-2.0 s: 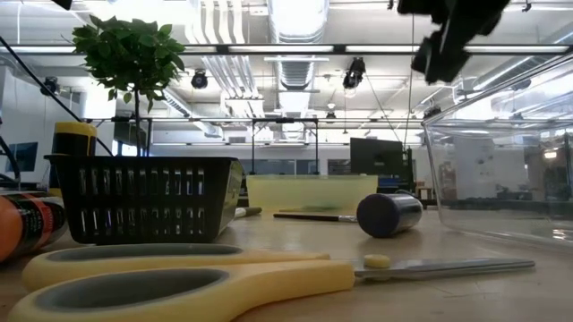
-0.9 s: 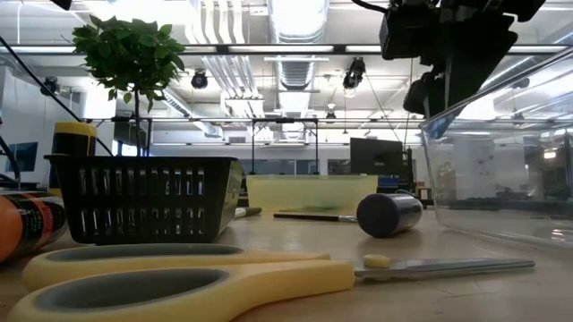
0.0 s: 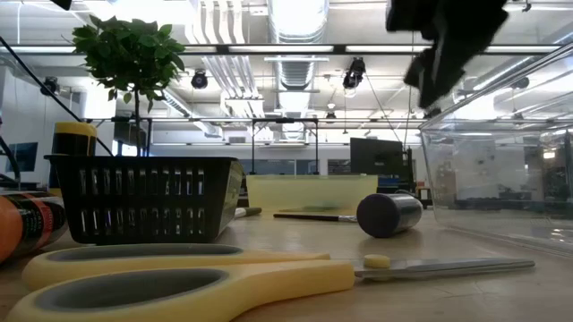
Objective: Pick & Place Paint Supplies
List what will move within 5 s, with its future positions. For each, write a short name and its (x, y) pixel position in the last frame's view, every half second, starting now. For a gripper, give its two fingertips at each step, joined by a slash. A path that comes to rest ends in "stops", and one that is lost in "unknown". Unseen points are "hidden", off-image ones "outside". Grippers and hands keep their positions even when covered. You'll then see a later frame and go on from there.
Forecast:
yellow-handled scissors: (219, 279) (219, 279) (219, 279) (219, 279) (219, 279) (219, 279) (221, 279) (224, 279) (227, 278) (235, 273) (243, 268)
robot's left gripper: outside (214, 28)/(213, 28) outside outside outside outside (128, 261)/(35, 298) (114, 222)/outside (104, 199)/outside outside outside
robot's right gripper: (435, 87)/(422, 108) (379, 32)/(373, 49) outside (364, 2)/(357, 17) outside/(384, 8) outside outside outside stops

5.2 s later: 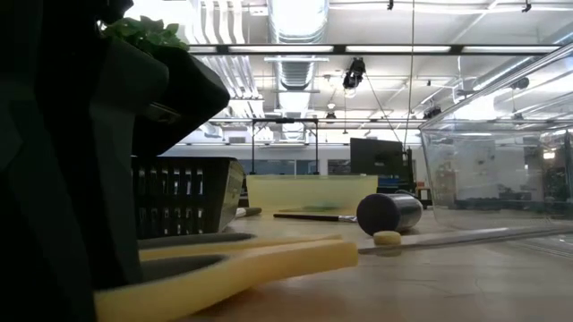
yellow-handled scissors: (246, 266) (253, 252) (222, 191) (213, 51) (293, 45) (306, 111) (303, 148) (303, 157) (303, 202) stops
robot's left gripper: outside outside (19, 246)/outside (23, 2)/outside (250, 28)/(248, 27) (283, 116)/(283, 116) (284, 153)/(283, 153) (282, 161)/(282, 161) (289, 157)/(287, 159) (269, 123)/(266, 121) (165, 64)/(157, 54)

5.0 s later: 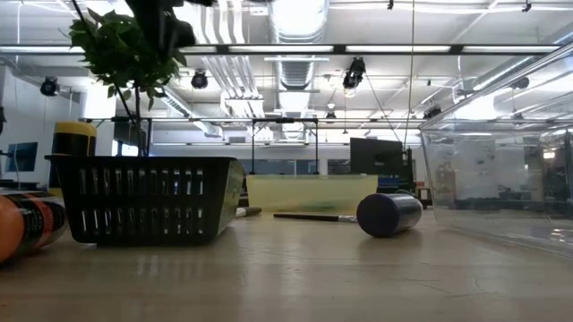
robot's left gripper: (165, 64)/(157, 54) (104, 52)/(87, 38) (63, 101)/(41, 93) (103, 89)/(83, 79) outside outside outside outside outside outside outside

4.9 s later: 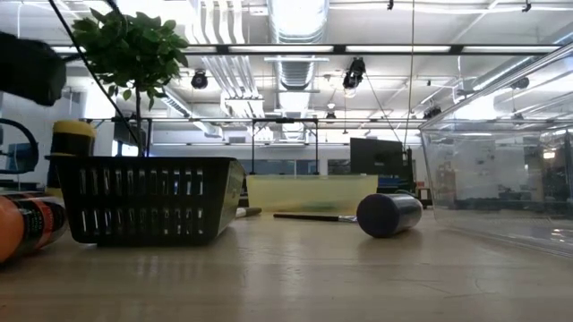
large soft-bristled paintbrush: hidden hidden (64, 20) hidden hidden hidden hidden hidden hidden hidden (558, 75)
robot's right gripper: outside outside outside outside outside outside outside outside outside outside (563, 77)/(560, 78)

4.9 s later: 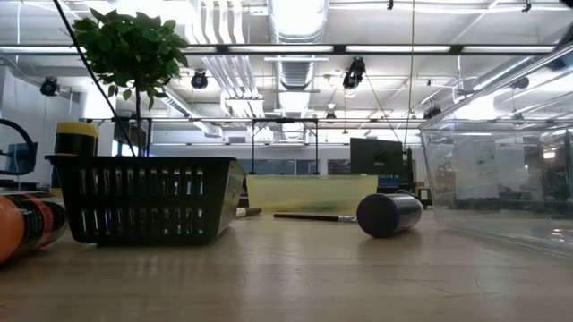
large soft-bristled paintbrush: (560, 63) (546, 123) (532, 183) (524, 219) stops
robot's left gripper: outside outside outside outside (97, 33)/(79, 22) outside outside outside outside outside (37, 10)/(36, 10)
robot's right gripper: (562, 65)/(559, 66) (567, 96)/(558, 98) (567, 69)/(538, 83) outside outside outside outside outside outside outside outside

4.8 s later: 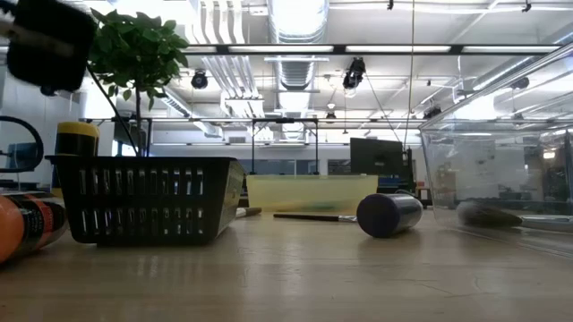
thin black paintbrush with gold ferrule: hidden hidden (278, 270) (279, 272) (281, 274) (281, 274) (281, 274) (283, 277) (286, 282) (307, 227) (332, 218)
black plastic basket: (146, 199) (146, 199) (146, 199) (146, 199) (146, 199) (146, 199) (152, 199) (167, 199) (174, 199) stops
orange paint bottle: (27, 224) (27, 224) (27, 224) (27, 224) (27, 224) (27, 224) (28, 224) (32, 224) (35, 224) (34, 223) (41, 224)
robot's left gripper: outside outside outside (90, 11)/outside (135, 90)/(72, 94) (106, 213)/(68, 227) (100, 260)/(69, 278) (65, 295)/(22, 315) (33, 269)/(31, 270) (125, 171)/(125, 171) (142, 147)/(142, 147)
robot's right gripper: outside outside outside outside outside outside outside outside outside outside outside/(328, 19)

